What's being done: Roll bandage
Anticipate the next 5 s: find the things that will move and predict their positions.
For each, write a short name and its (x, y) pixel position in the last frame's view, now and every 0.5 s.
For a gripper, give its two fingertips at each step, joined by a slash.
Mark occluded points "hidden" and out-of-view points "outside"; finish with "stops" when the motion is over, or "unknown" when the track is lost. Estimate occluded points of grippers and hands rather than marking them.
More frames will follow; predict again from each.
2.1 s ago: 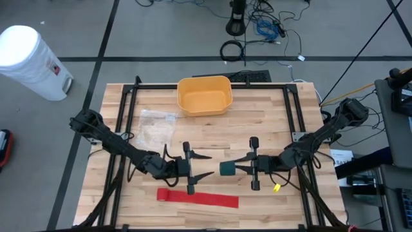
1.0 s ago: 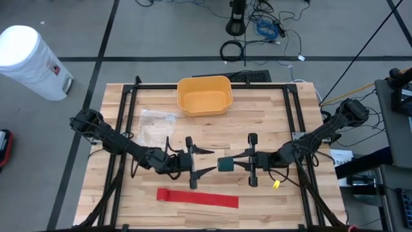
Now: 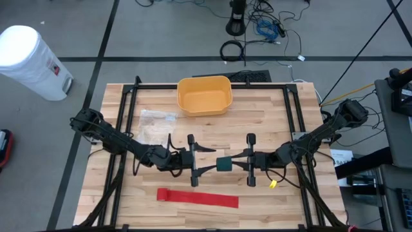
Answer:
green bandage roll: (224, 164) (224, 164) (224, 164) (224, 163) (224, 162) (224, 163) (220, 165) (215, 166) (208, 170) (203, 175) (200, 180)
robot's left gripper: (216, 150)/(218, 165) (219, 150)/(221, 165) (219, 153)/(220, 162) (219, 155)/(220, 160) (219, 155)/(220, 159) (219, 157)/(220, 161) (217, 158)/(217, 162) (211, 162)/(211, 166) (204, 159)/(204, 163) (196, 173)/(195, 177) (195, 176)/(194, 180)
robot's right gripper: (226, 160)/(226, 159) (226, 160)/(226, 159) (226, 160)/(226, 159) (226, 160)/(226, 158) (227, 159)/(227, 156) (232, 164)/(233, 156) (235, 174)/(235, 167) (219, 184)/(220, 180) (211, 196)/(209, 197) (213, 192)/(209, 195) (206, 183)/(201, 188)

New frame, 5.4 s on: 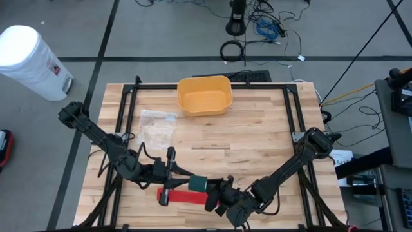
robot's left gripper: (195, 176)/(194, 180) (195, 173)/(195, 177) (195, 169)/(195, 174) (194, 163)/(195, 168) (194, 162)/(194, 166) (194, 166)/(195, 170) (194, 167)/(195, 172) (194, 165)/(194, 169) (194, 166)/(194, 170) (194, 170)/(194, 174) (194, 172)/(194, 176)
robot's right gripper: (202, 181)/(199, 184) (202, 191)/(201, 191) (200, 199)/(200, 199) (199, 205)/(199, 205) (197, 205)/(197, 205) (196, 197)/(196, 197) (196, 188)/(196, 188) (198, 190)/(198, 190) (201, 184)/(201, 184) (201, 182)/(201, 182) (200, 178)/(200, 178)

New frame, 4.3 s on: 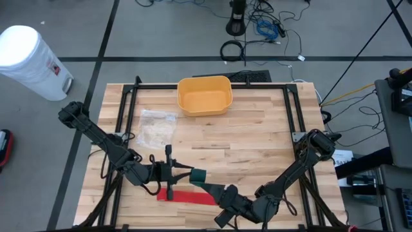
green bandage roll: (198, 177) (198, 179) (198, 182) (198, 184) (198, 186) (196, 188) hidden (141, 157) hidden hidden (146, 168)
robot's left gripper: (194, 169)/(194, 173) (194, 170)/(194, 174) (192, 177)/(192, 181) (192, 177)/(192, 181) (192, 182)/(191, 186) (192, 183)/(191, 188) (193, 171)/(193, 175) (183, 166)/(183, 170) (166, 161)/(168, 164) (156, 170)/(158, 173) (147, 185)/(149, 188)
robot's right gripper: (201, 183)/(201, 183) (201, 179)/(201, 179) (200, 177)/(200, 177) (199, 180)/(199, 180) (199, 180)/(199, 179) (200, 182)/(200, 182) (200, 180)/(201, 180) (203, 184)/(203, 183) (216, 191)/(217, 190) (226, 197)/(227, 196) (226, 196)/(227, 195)

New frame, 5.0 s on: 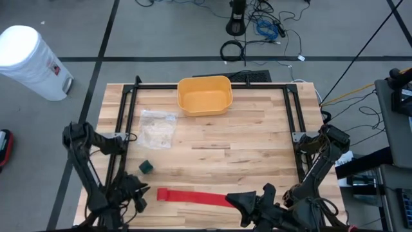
robot's left gripper: (147, 185)/(149, 188) (147, 184)/(151, 188) (140, 176)/(144, 180) (143, 172)/(148, 176) (146, 167)/(152, 171) (149, 166)/(155, 171) (151, 173)/(156, 180) (149, 168)/(153, 175) (148, 166)/(153, 174) (148, 164)/(152, 172) (148, 163)/(152, 170)

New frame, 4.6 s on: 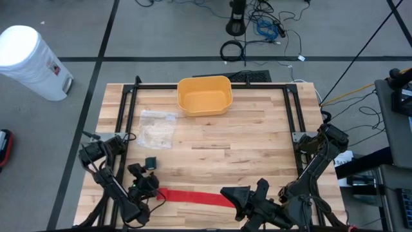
green bandage roll: (151, 162) (150, 162) (150, 162) (149, 162) (149, 161) (153, 165) (165, 179) (175, 202) (182, 215) (184, 213) (186, 210)
robot's left gripper: (148, 164)/(152, 172) (148, 162)/(152, 169) (146, 159)/(150, 166) (146, 159)/(149, 164) (145, 158)/(146, 160) (150, 163)/(151, 164) (162, 175)/(163, 177) (175, 199)/(176, 202) (180, 213)/(180, 215) (186, 210)/(186, 211) (187, 207)/(187, 208)
robot's right gripper: (221, 189)/(222, 188) (221, 189)/(222, 188) (221, 189)/(222, 188) (221, 189)/(222, 188) (221, 190)/(222, 188) (220, 187)/(220, 186) (220, 187)/(221, 186) (210, 216)/(210, 213) (210, 225)/(210, 223) (205, 225)/(204, 221) (199, 216)/(197, 208)

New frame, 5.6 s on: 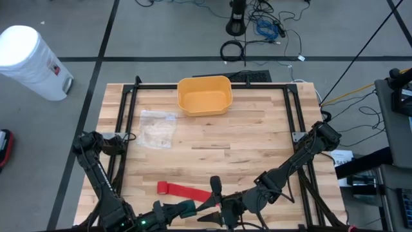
green bandage roll: (187, 209) (183, 224) hidden (183, 231) (183, 231) (185, 229) (188, 227) (189, 225) (189, 225) (189, 224) (189, 222)
robot's left gripper: (186, 208)/(186, 209) (183, 224)/(183, 225) outside outside outside outside (189, 230)/(189, 229) (190, 227)/(190, 227) (190, 227)/(190, 227) (184, 225)/(185, 226) (177, 230)/outside
robot's right gripper: (197, 219)/(195, 212) (209, 227)/(208, 220) (204, 231)/(201, 223) (192, 226)/(190, 217) (194, 231)/(191, 222) outside/(191, 223) (194, 231)/(190, 220) (191, 223)/(189, 216) (191, 223)/(191, 221) (191, 223)/(191, 221) (190, 215)/(190, 214)

